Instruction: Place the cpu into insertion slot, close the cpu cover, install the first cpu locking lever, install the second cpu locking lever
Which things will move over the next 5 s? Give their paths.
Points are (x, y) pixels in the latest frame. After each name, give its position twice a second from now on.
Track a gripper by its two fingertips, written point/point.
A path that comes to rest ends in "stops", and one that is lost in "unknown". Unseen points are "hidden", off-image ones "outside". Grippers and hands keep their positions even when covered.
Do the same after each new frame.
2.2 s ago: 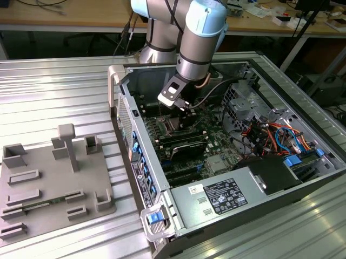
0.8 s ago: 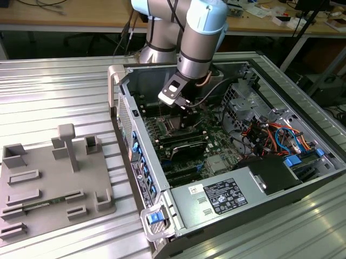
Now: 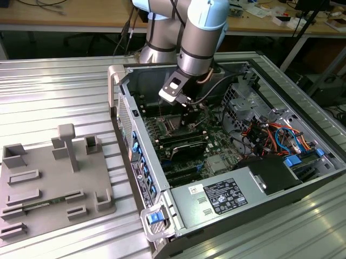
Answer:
gripper: (184, 125)/(176, 112) (182, 122)/(178, 115) (181, 118)/(180, 117) stops

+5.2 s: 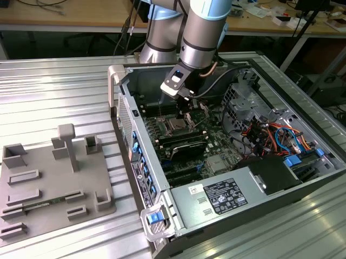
gripper: (181, 115)/(181, 115) (181, 115)/(181, 115) (181, 115)/(181, 114) (182, 114)/(182, 114) (182, 113)/(182, 113) (182, 112)/(182, 112) (182, 112)/(182, 112) (182, 112)/(182, 112) (183, 111)/(182, 111) (183, 109)/(183, 109) (184, 107)/(184, 107)

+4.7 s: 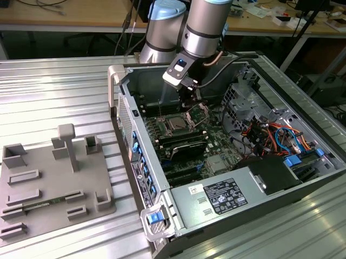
gripper: (183, 109)/(183, 109) (184, 107)/(184, 106) (185, 105)/(184, 105) (185, 105)/(185, 105) (185, 105)/(185, 104) (186, 101)/(186, 101) (186, 100)/(186, 100) stops

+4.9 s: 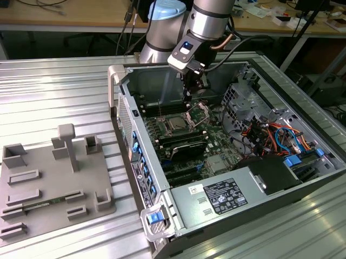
gripper: (188, 98)/(187, 98) (190, 98)/(190, 98) (193, 98)/(193, 98) (198, 97)/(198, 97) (206, 98)/(206, 98) (212, 99)/(212, 99) (214, 101)/(214, 101) (213, 104)/(213, 104) (212, 106)/(212, 106) (209, 107)/(209, 107) (209, 107)/(209, 107)

